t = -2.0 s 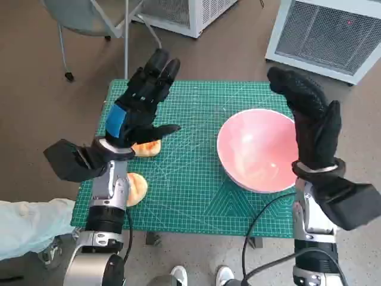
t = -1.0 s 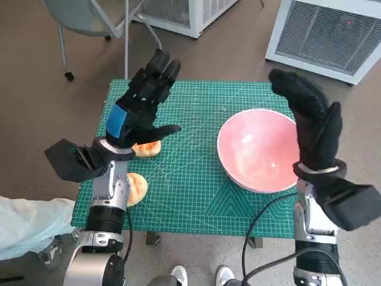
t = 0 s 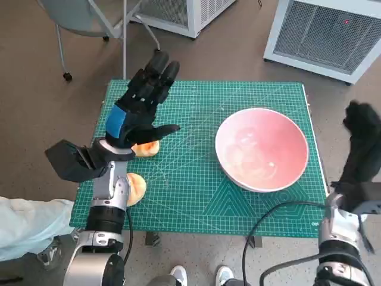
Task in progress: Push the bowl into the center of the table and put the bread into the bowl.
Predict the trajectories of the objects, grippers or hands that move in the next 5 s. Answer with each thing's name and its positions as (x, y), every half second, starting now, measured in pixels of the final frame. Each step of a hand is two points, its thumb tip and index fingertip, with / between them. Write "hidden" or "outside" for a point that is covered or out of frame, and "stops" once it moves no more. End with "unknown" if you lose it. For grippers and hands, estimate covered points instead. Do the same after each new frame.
pink bowl: (263, 151) (263, 151) (259, 150) (240, 145) (226, 143) (218, 142) (215, 142) stops
hand on the left: (180, 127)/(176, 61) (179, 127)/(176, 64) (177, 127)/(174, 64) (171, 127)/(169, 63) (163, 129)/(158, 66) (159, 130)/(151, 67) (161, 130)/(153, 68) (166, 130)/(159, 69) (172, 131)/(167, 66) (175, 132)/(173, 64) (167, 131)/(167, 63)
hand on the right: (380, 126)/(352, 103) (365, 131)/(339, 118) (344, 125)/(317, 115) (323, 114)/(295, 105) (311, 106)/(282, 98) (303, 101)/(274, 94) (308, 91)/(275, 82) (319, 75)/(281, 62) (327, 95)/(275, 71) (332, 108)/(270, 77) (331, 107)/(270, 75)

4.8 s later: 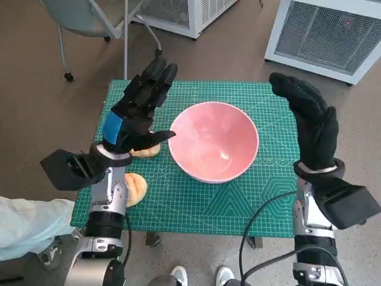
oblong bread loaf: (138, 145) (138, 145) (138, 145) (138, 145) (138, 145) hidden hidden (141, 119) (170, 108) (199, 112) (212, 133)
hand on the left: (176, 133)/(174, 64) (153, 129)/(156, 62) (148, 136)/(153, 79) (142, 144)/(151, 96) (139, 150)/(150, 111) (141, 154)/(152, 122) (142, 149)/(154, 122) (143, 131)/(158, 104) (168, 122)/(189, 92) (194, 125)/(221, 96) (205, 145)/(234, 117)
hand on the right: (333, 107)/(271, 75) (328, 106)/(267, 74) (325, 106)/(265, 75) (322, 106)/(264, 76) (319, 106)/(262, 77) (318, 106)/(261, 77) (319, 106)/(260, 77) (320, 106)/(259, 76) (321, 109)/(259, 80) (323, 113)/(259, 83) (323, 117)/(261, 87)

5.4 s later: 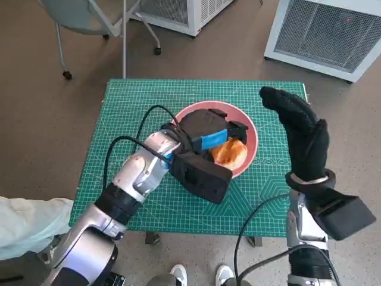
oblong bread loaf: (221, 150) (215, 152) stops
round bread bun: hidden hidden (129, 189) (129, 189) (129, 189) (129, 189) (128, 189) (127, 187) (127, 182) (127, 166) (156, 135)
hand on the left: (214, 161)/(245, 133) (213, 165)/(250, 133) (185, 173)/(234, 128) (137, 180)/(181, 127) (119, 191)/(159, 140) (119, 200)/(157, 153) (120, 203)/(157, 166) (122, 202)/(153, 174) (125, 197)/(151, 178) (130, 182)/(151, 161) (158, 152)/(180, 130)
hand on the right: (323, 120)/(262, 89) (320, 120)/(260, 91) (317, 120)/(258, 91) (315, 118)/(255, 90) stops

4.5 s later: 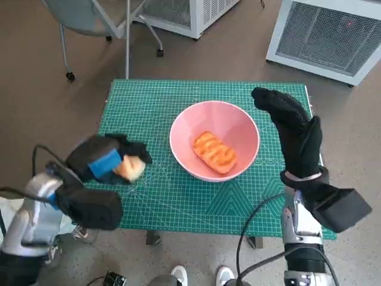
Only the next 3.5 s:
round bread bun: (127, 166) (156, 135) (185, 112) (215, 125) (220, 132) (224, 137) (223, 133) (223, 133)
hand on the left: (130, 182)/(151, 161) (158, 152)/(180, 130) (186, 130)/(209, 109) (215, 141)/(239, 124) (215, 149)/(246, 123) (214, 154)/(250, 118) (211, 147)/(241, 93) (202, 126)/(211, 52)
hand on the right: (317, 117)/(254, 91) (315, 118)/(254, 92) (315, 120)/(255, 93) (321, 123)/(259, 94) (323, 123)/(260, 93) (325, 122)/(262, 92) (329, 116)/(264, 86) (337, 104)/(268, 74)

